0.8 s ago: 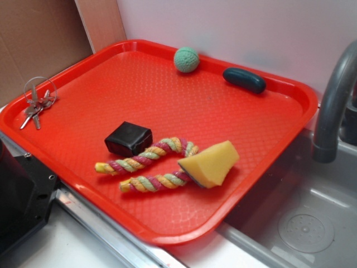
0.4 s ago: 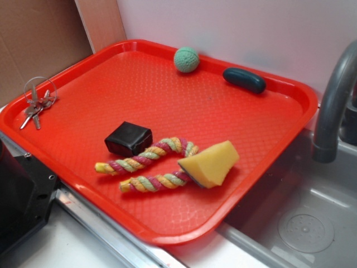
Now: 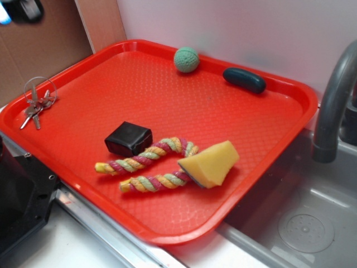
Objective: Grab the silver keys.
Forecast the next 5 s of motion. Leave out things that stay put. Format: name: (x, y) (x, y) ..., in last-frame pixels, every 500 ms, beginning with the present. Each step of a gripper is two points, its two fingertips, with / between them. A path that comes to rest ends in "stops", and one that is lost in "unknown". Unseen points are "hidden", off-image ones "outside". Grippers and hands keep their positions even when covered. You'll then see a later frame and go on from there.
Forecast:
silver keys on ring: (38, 104) (38, 104) (38, 104) (38, 104) (38, 104) (38, 104) (38, 105) (38, 106) (38, 107) (45, 101) (52, 95)
robot's right gripper: (13, 18)/(40, 19) (46, 64)/(64, 75) (19, 64)/(34, 80) (20, 69)/(36, 84) (20, 60)/(39, 74) (31, 73)/(51, 86) (41, 80)/(59, 91) (54, 87)/(62, 93) (62, 93)/(68, 97) (62, 93)/(68, 97) (79, 50)/(84, 52)

